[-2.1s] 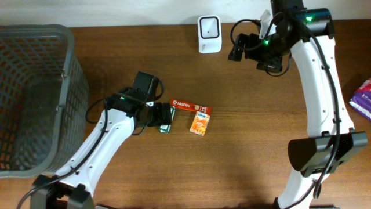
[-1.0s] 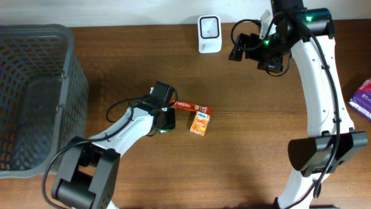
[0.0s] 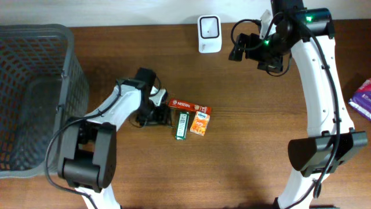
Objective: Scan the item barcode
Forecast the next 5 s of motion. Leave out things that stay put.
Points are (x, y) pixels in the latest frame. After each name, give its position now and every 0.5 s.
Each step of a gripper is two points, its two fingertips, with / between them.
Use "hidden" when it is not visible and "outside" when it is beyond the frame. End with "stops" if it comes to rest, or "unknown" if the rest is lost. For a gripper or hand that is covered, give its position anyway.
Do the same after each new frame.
green and white gum pack: (182, 125) (182, 125) (183, 125) (184, 125) (186, 124) (187, 123) (188, 122) (189, 120) (181, 120) (183, 123) (188, 125)
orange tissue pack: (200, 124) (200, 124) (200, 124) (200, 124) (200, 123) (203, 122) (205, 120) stops
robot's left gripper: (158, 126)/(174, 126) (180, 127)/(180, 127) (169, 128)/(169, 128) (170, 128)/(195, 133) (142, 108)/(151, 108) (179, 133)/(179, 133) (182, 123)/(182, 123) (201, 108)/(201, 108) (168, 120)/(168, 120) (174, 120)/(174, 120) (170, 125)/(194, 120)

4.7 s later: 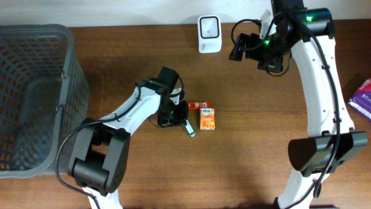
green and white gum pack: (187, 125) (188, 125) (189, 117) (189, 83) (189, 77) (188, 77) (199, 64) (216, 44) hidden (206, 38) (245, 52)
robot's left gripper: (185, 124)/(185, 124) (179, 125)/(197, 121) (197, 121)/(202, 120) (192, 81)/(192, 78) (192, 81)/(192, 77) (192, 81)/(192, 77) (187, 83)/(192, 74) (167, 99)/(178, 92) (165, 102)/(177, 95) stops
robot's right gripper: (230, 58)/(257, 66) (230, 58)/(257, 66) (230, 58)/(257, 66) (209, 51)/(228, 60) (187, 68)/(192, 77) (185, 69)/(187, 74) (212, 57)/(214, 60) (213, 17)/(218, 19) (214, 18)/(218, 20) (213, 33)/(214, 36) (323, 61)/(323, 67)

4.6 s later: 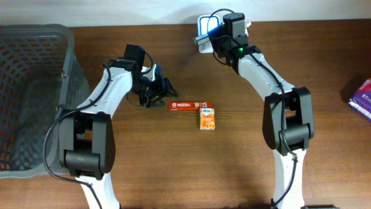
green and white gum pack: (206, 38) (254, 56) (302, 73) (341, 87) stops
orange tissue pack: (207, 119) (207, 119) (207, 119) (207, 119) (207, 119) (207, 119) (207, 119) (207, 119) (227, 123) (239, 124) (246, 125)
robot's left gripper: (165, 103)/(177, 96) (164, 104)/(176, 96) (157, 112)/(173, 105) (144, 116)/(169, 110) stops
robot's right gripper: (212, 32)/(213, 36) (337, 69)/(338, 77) (304, 42)/(323, 65) (204, 116)/(217, 116) (200, 116)/(225, 118) (200, 116)/(225, 118) (204, 112)/(228, 115) (201, 120)/(214, 119) (228, 125)/(241, 126) (222, 121)/(233, 121) (225, 120)/(239, 119)

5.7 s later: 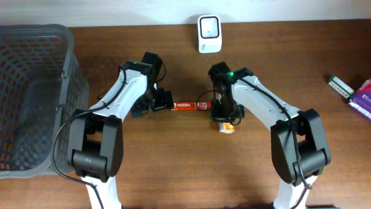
orange tissue pack: (227, 124) (205, 126) (212, 125) (211, 126) (210, 126) (210, 127) (210, 127) (212, 110) (203, 95) (202, 91) (208, 68)
robot's right gripper: (226, 122)/(226, 122) (205, 126)/(206, 126) (247, 116)/(272, 122) (203, 122)/(209, 121) (214, 122)/(221, 121) (212, 119)/(230, 118) (209, 126)/(220, 125) (215, 111)/(215, 111) (207, 96)/(207, 96) (206, 92)/(206, 92) (217, 65)/(217, 65)

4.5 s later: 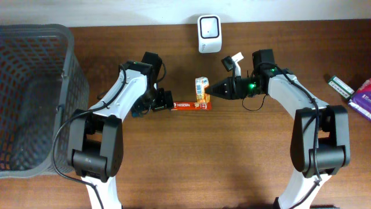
orange tissue pack: (202, 91) (208, 68) (214, 45) (219, 22) hidden hidden hidden (368, 92) stops
red Nescafe stick sachet: (190, 106) (190, 106) (190, 106) (190, 106) (190, 106) (190, 106) (190, 106) (190, 106) (188, 110) (170, 116) (152, 120)
robot's left gripper: (144, 116)/(169, 110) (144, 116)/(169, 110) (144, 116)/(169, 110) (144, 116)/(169, 110) (144, 116)/(169, 110) (144, 116)/(169, 110) (144, 116)/(169, 110) (176, 105)/(190, 96) (179, 109)/(185, 102) (173, 112)/(174, 112) (142, 106)/(147, 106)
robot's right gripper: (206, 92)/(206, 92) (217, 65)/(217, 65) (219, 19)/(219, 19) (220, 27)/(220, 26) (354, 69)/(354, 69) (365, 73)/outside (227, 69)/(252, 72) (243, 69)/(268, 74) stops

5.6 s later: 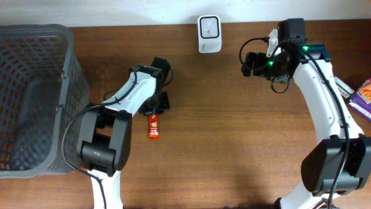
red Nescafe stick sachet: (154, 119) (154, 119) (169, 115) (185, 112) (190, 113) (190, 115) (190, 114) (188, 99) (175, 100) (173, 98) (185, 104)
robot's left gripper: (152, 115)/(156, 114) (146, 114)/(155, 115) (170, 112)/(170, 112) (166, 101)/(173, 99) (175, 108)/(179, 107) (136, 97)/(150, 95) (136, 99)/(150, 97) (180, 104)/(190, 101) (177, 106)/(177, 106) (167, 98)/(167, 98) (124, 82)/(151, 77)
robot's right gripper: (243, 69)/(268, 74) (243, 69)/(268, 74) (243, 69)/(268, 75) (243, 69)/(268, 75) (243, 69)/(268, 75) (197, 90)/(214, 102) (201, 110)/(201, 110) (192, 88)/(192, 88) (195, 80)/(205, 94) (263, 82)/(281, 96) (233, 76)/(235, 77)

